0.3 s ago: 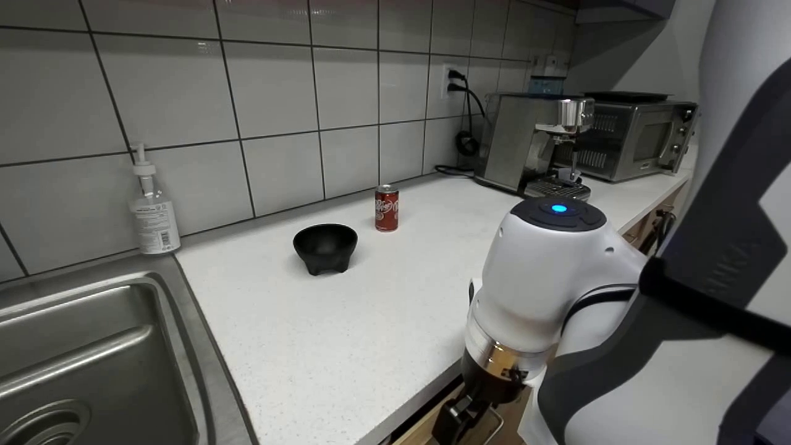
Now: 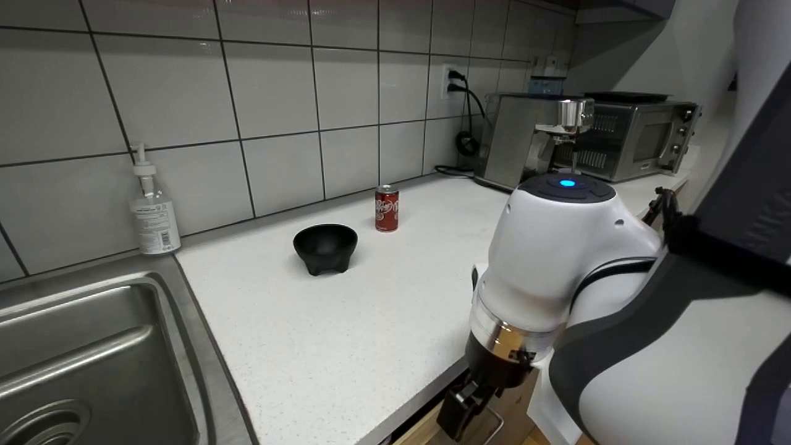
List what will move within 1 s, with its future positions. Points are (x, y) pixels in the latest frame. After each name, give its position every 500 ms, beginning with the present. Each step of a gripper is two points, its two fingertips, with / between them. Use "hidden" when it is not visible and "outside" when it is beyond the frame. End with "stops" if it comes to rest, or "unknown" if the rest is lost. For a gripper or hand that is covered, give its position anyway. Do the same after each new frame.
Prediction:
gripper: (490, 391)/(455, 433) (480, 354)/(446, 394) (476, 325)/(443, 362)

